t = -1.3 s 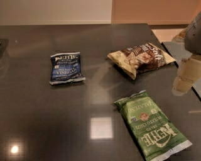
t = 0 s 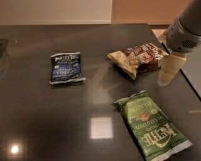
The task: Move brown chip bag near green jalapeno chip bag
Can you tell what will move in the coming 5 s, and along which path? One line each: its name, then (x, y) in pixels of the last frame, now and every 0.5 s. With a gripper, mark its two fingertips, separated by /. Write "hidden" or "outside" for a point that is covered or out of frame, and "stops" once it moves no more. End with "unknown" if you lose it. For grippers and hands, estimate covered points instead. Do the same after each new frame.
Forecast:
brown chip bag: (141, 59) (141, 59) (141, 59) (141, 59) (141, 60) (142, 59) (146, 59) (152, 58) (162, 56) (167, 61) (169, 68)
robot gripper: (162, 84)/(160, 39) (154, 78)/(152, 39) (147, 74)/(146, 39) (144, 72)/(143, 39) (142, 69)/(140, 43) (143, 65)/(141, 47) (146, 60)/(144, 50) (152, 56)/(150, 50) (163, 54)/(161, 48) (168, 59)/(166, 53) (171, 65)/(168, 59)

